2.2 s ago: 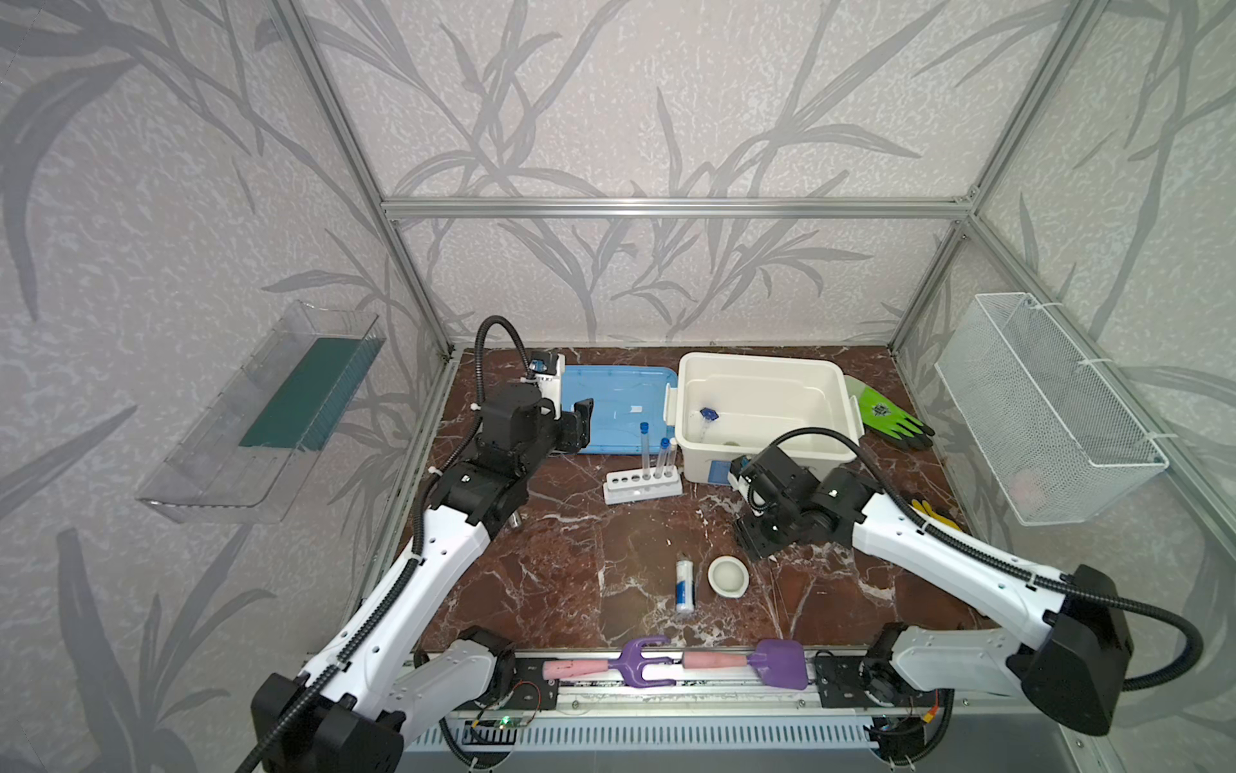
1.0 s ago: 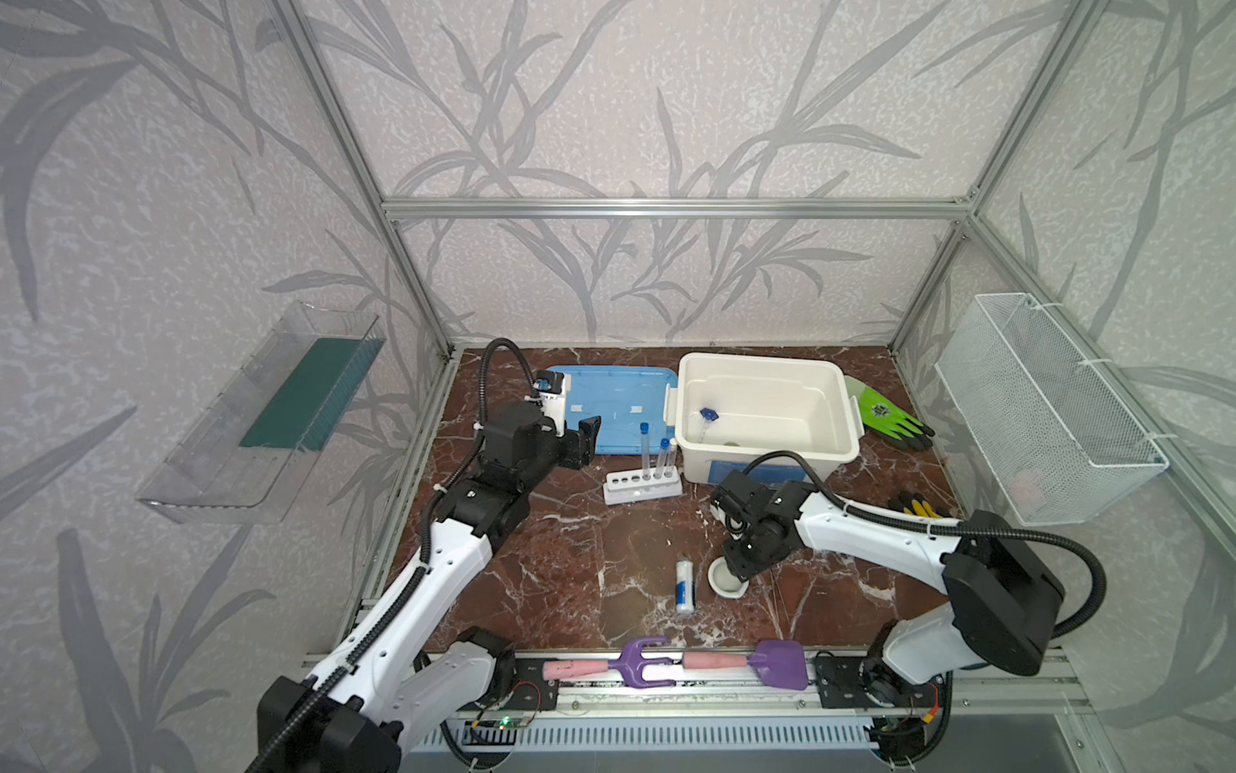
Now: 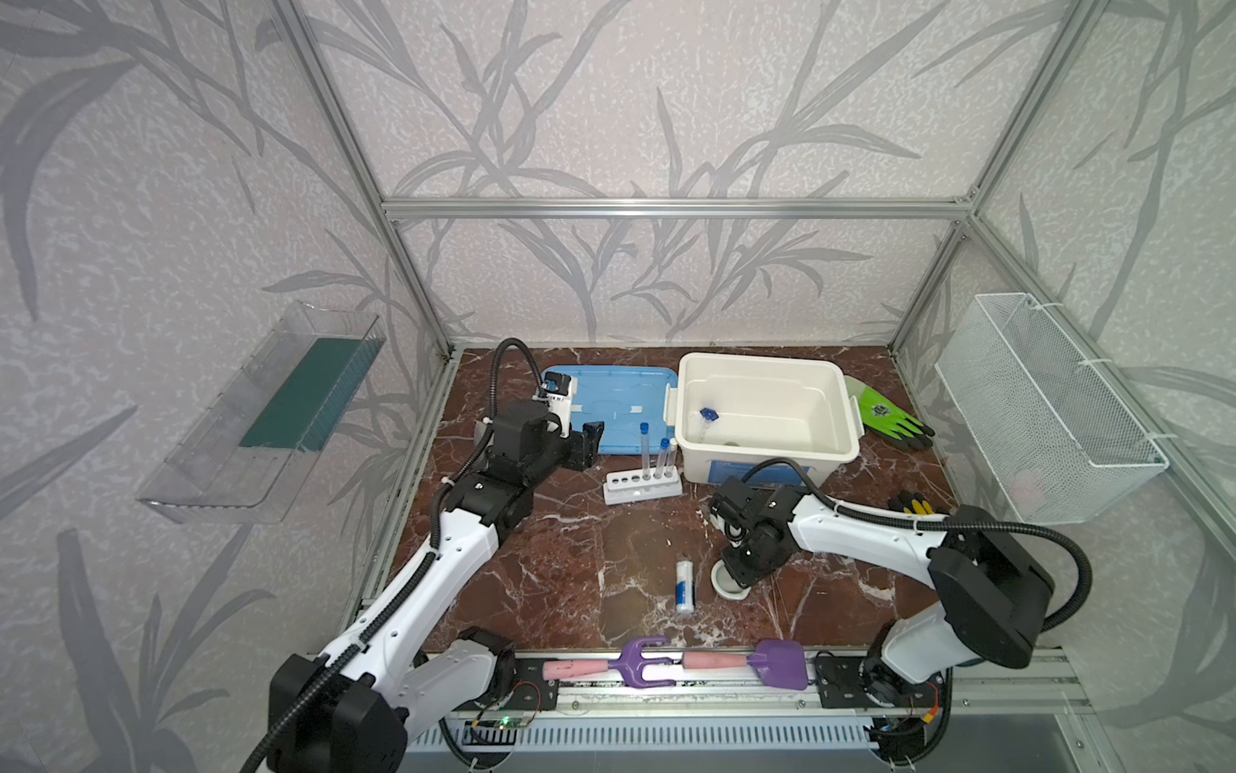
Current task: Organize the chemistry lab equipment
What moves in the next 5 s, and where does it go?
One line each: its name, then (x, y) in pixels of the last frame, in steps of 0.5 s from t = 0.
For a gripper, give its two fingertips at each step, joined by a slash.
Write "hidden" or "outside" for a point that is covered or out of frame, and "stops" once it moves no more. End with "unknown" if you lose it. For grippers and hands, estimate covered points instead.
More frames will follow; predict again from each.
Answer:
small white dish: (730, 578) (725, 543) (741, 481) (774, 415) (787, 404) (790, 420) (788, 431) (789, 439) (786, 448) stops
robot's right gripper: (737, 579)/(742, 576) (730, 543)/(736, 540) (746, 477)/(753, 474) (785, 412)/(792, 411) (791, 406)/(797, 406) (798, 422)/(805, 423) (794, 433)/(800, 434) (796, 442)/(802, 443) (794, 454)/(799, 454) (790, 456)/(800, 457) (784, 451)/(806, 452)

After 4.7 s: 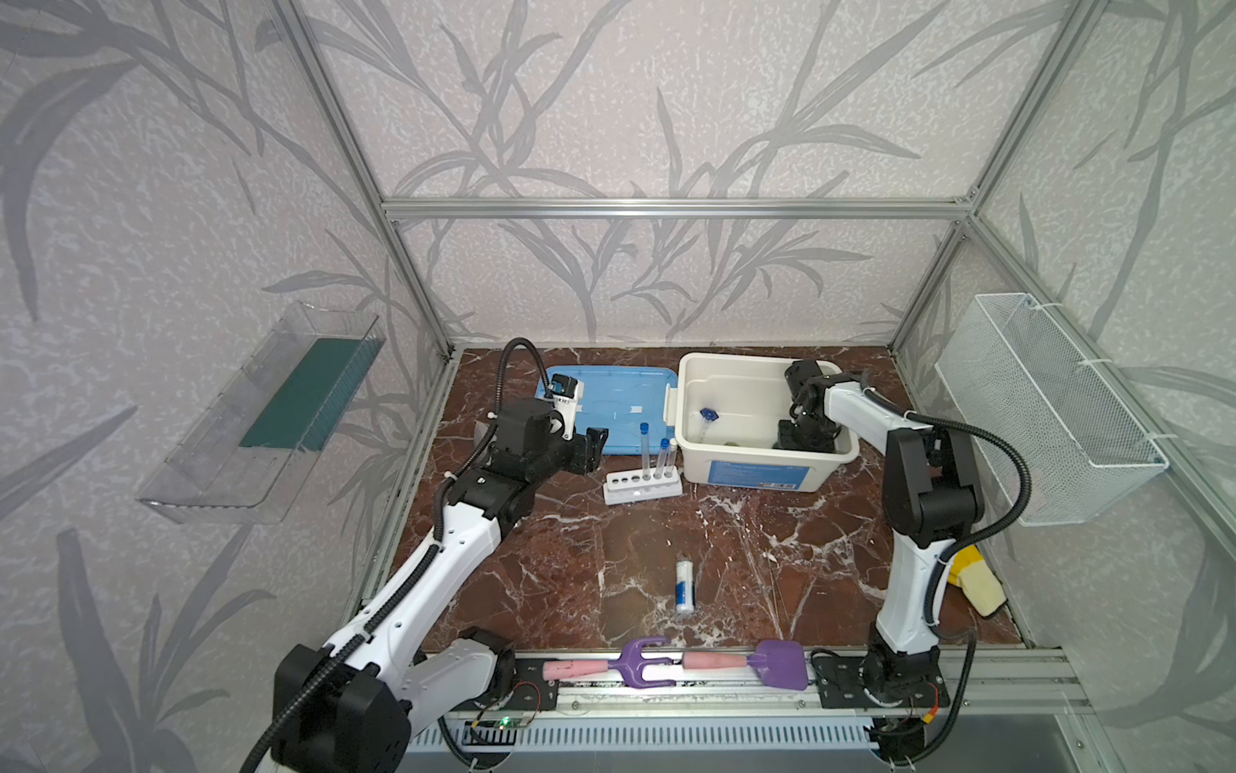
white tube with blue label: (684, 586) (684, 586) (684, 586) (684, 586) (684, 586) (684, 586) (684, 586) (685, 587) (686, 578) (715, 510) (744, 429)
robot's left gripper: (574, 425)/(606, 433) (573, 424)/(604, 432) (573, 431)/(606, 442) (576, 459)/(610, 472) (575, 462)/(615, 482) (574, 461)/(613, 482) (575, 462)/(614, 483) (575, 463)/(614, 484) (576, 463)/(614, 484) (585, 457)/(622, 479) (616, 423)/(654, 447)
robot's right gripper: (788, 456)/(802, 457) (785, 433)/(810, 434) (763, 420)/(802, 411) (717, 509)/(756, 490) (677, 556)/(716, 542) (667, 572)/(702, 561) (669, 581)/(696, 573) (674, 581)/(689, 576) (673, 577)/(684, 572) (698, 488)/(710, 485) (735, 413)/(747, 412)

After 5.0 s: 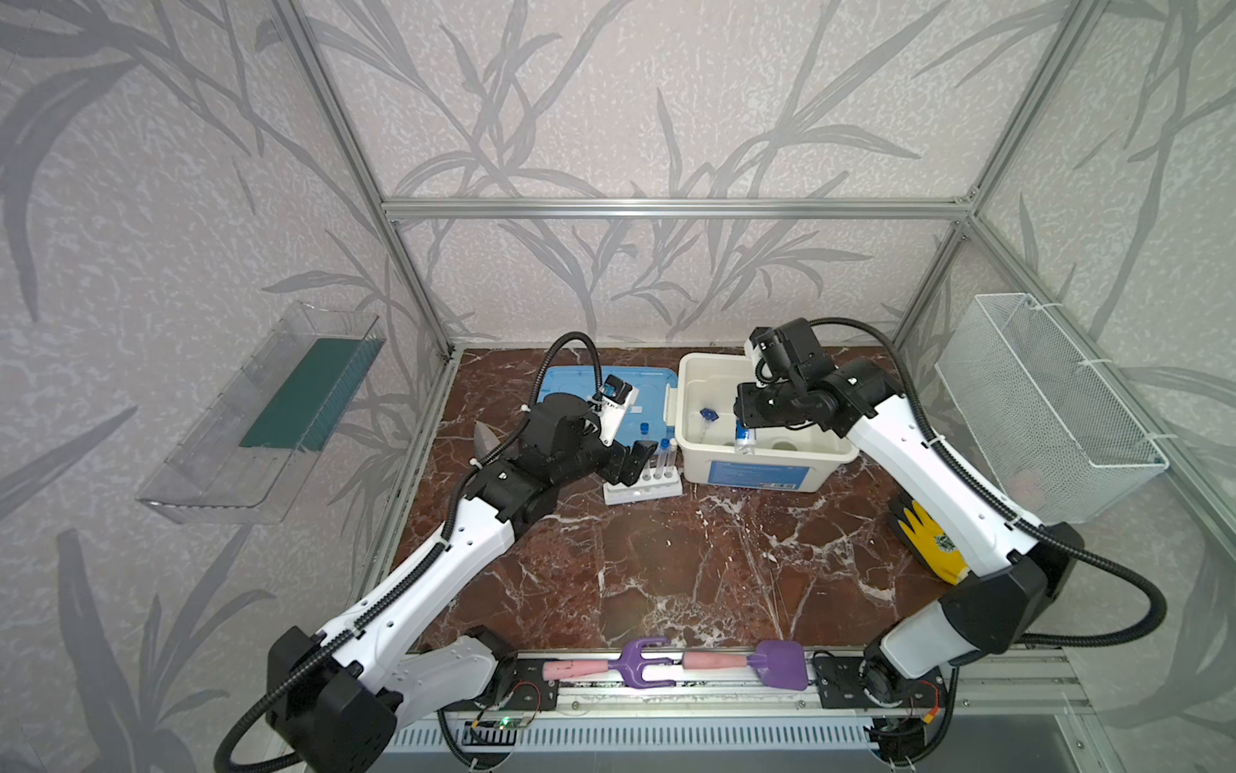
white tube with blue label: (745, 423) (749, 398) (742, 406) (751, 409) (760, 415) (770, 425) (773, 432) stops
robot's left gripper: (617, 421)/(654, 445) (629, 407)/(666, 429) (636, 400)/(671, 421) (635, 398)/(671, 419) (635, 398)/(670, 419) (634, 402)/(669, 423) (634, 403)/(669, 424) (633, 403)/(669, 424) (633, 403)/(669, 424) (626, 402)/(662, 423) (617, 419)/(654, 441)
robot's right gripper: (735, 409)/(748, 408) (741, 388)/(752, 388) (732, 398)/(743, 398) (743, 405)/(753, 404) (753, 407)/(763, 406) (766, 417)/(777, 416) (766, 435)/(777, 434) (773, 438)/(784, 437) (767, 438)/(788, 437) (776, 403)/(804, 402) (781, 425)/(808, 420)

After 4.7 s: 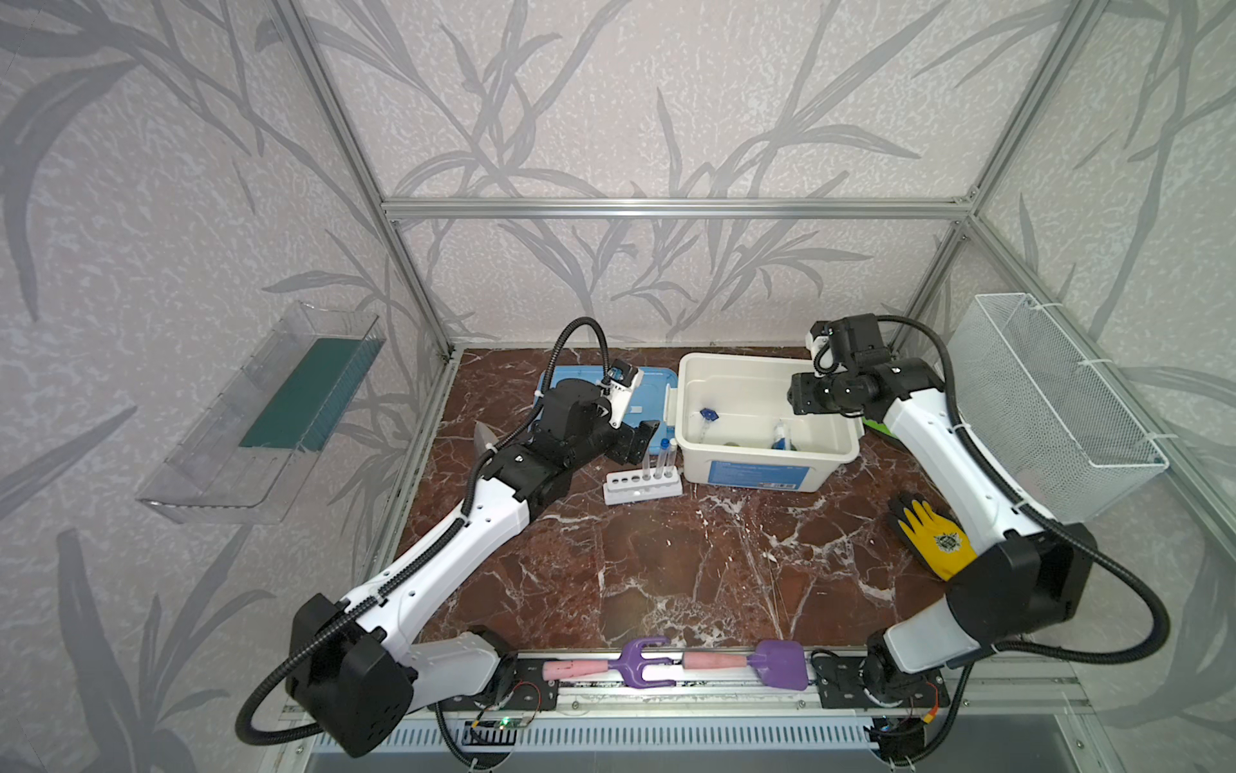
thin metal tweezers: (772, 574) (772, 574) (772, 574) (772, 574) (772, 574) (772, 573) (772, 571) (770, 552) (778, 494) (773, 419) (759, 412)
robot's left gripper: (621, 403)/(658, 425) (619, 422)/(655, 445) (626, 431)/(659, 455) (616, 440)/(650, 462) (611, 437)/(646, 458) (611, 437)/(646, 458) (612, 437)/(646, 458) (611, 437)/(646, 458) (611, 436)/(645, 457) (605, 433)/(640, 453) (598, 428)/(634, 447)
robot's right gripper: (788, 396)/(815, 395) (771, 468)/(798, 460) (774, 536)/(795, 531) (764, 550)/(779, 547) (763, 566)/(776, 562) (763, 562)/(767, 560) (765, 561)/(766, 561) (756, 525)/(757, 525) (761, 464)/(763, 464) (766, 382)/(767, 382) (759, 387)/(760, 387)

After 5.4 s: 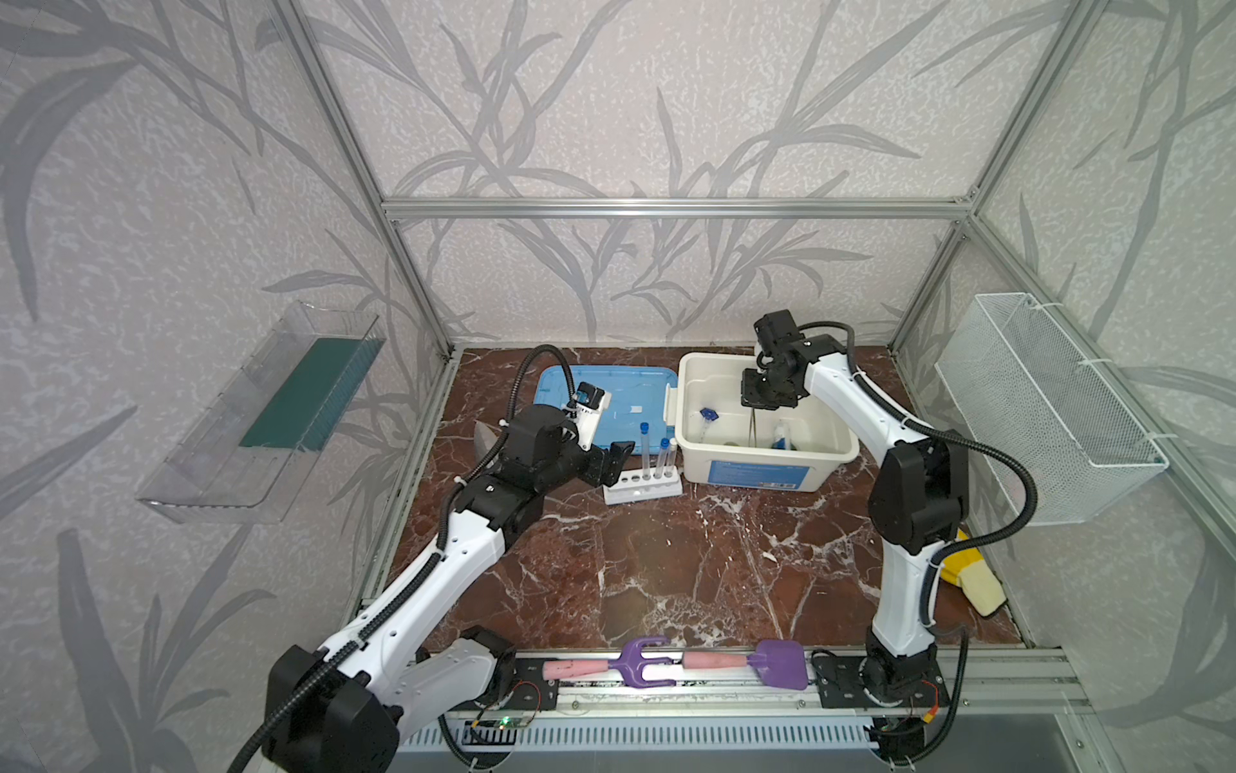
thin metal tweezers: (751, 421) (747, 426) (743, 430) (742, 439) stops
robot's left gripper: (596, 427)/(632, 445) (594, 426)/(630, 444) (594, 426)/(630, 444) (593, 426)/(630, 444) (593, 427)/(630, 445) (593, 427)/(629, 445) (593, 427)/(629, 445) (579, 425)/(616, 434) (530, 425)/(566, 419) (508, 434)/(538, 427) (514, 431)/(533, 428)
robot's right gripper: (751, 401)/(753, 401) (744, 411)/(745, 411) (739, 410)/(741, 411) (740, 425)/(741, 425) (739, 431)/(740, 431) (741, 435)/(743, 435) (736, 437)/(746, 437) (740, 409)/(758, 409) (750, 410)/(769, 408) (746, 427)/(765, 423) (746, 432)/(764, 424)

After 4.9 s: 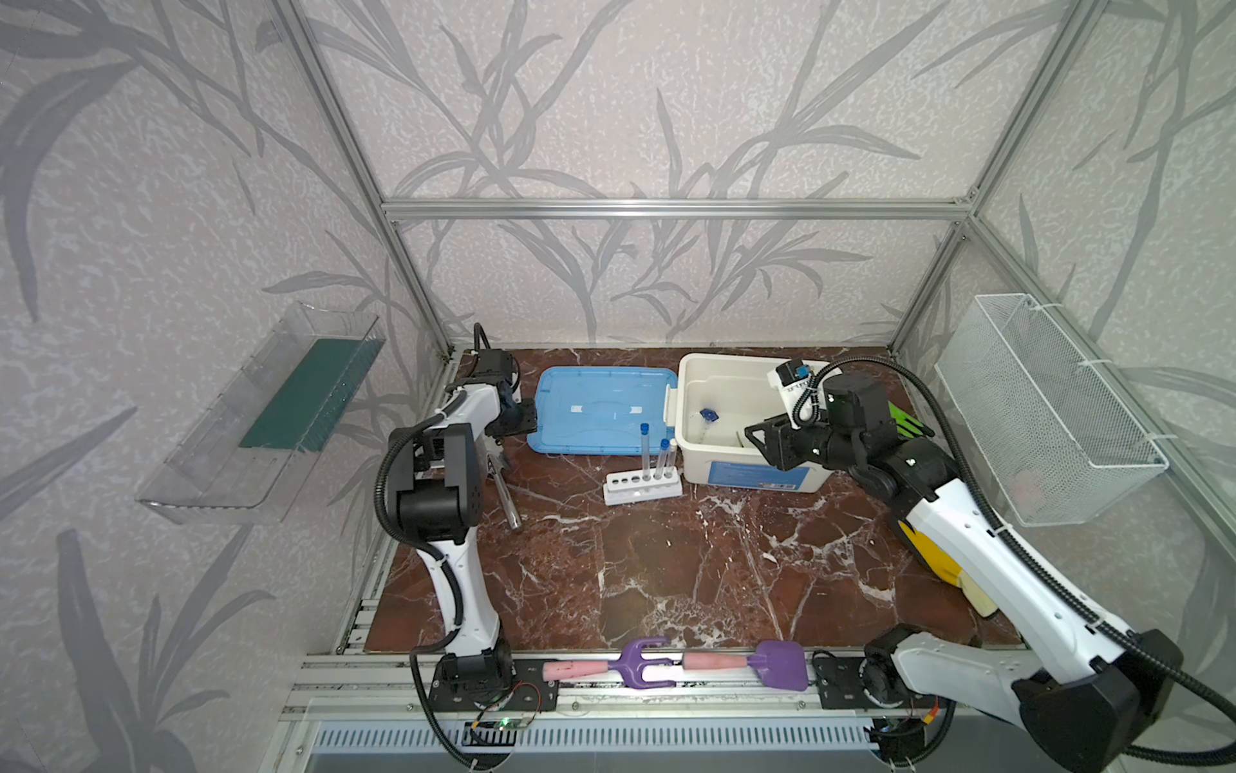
blue plastic lid: (605, 410) (605, 410) (605, 410) (604, 408) (596, 394) (576, 355) (590, 348) (604, 341) (617, 335) (622, 338) (628, 341)
robot's left gripper: (513, 428)/(533, 425) (516, 442)/(531, 440) (528, 439)/(534, 438) (532, 438)/(533, 438) (516, 414)/(517, 414) (490, 370)/(491, 370) (445, 344)/(446, 344) (480, 365)/(481, 365) (498, 370)/(499, 370) (510, 375)/(511, 375) (516, 376)/(517, 376)
robot's right gripper: (746, 431)/(764, 423) (750, 436)/(768, 428) (751, 437)/(769, 430) (756, 440)/(773, 434) (753, 438)/(769, 432) (739, 437)/(755, 432) (712, 410)/(738, 399) (702, 377)/(718, 366) (692, 374)/(699, 362) (694, 368)/(697, 363) (697, 364)/(698, 362)

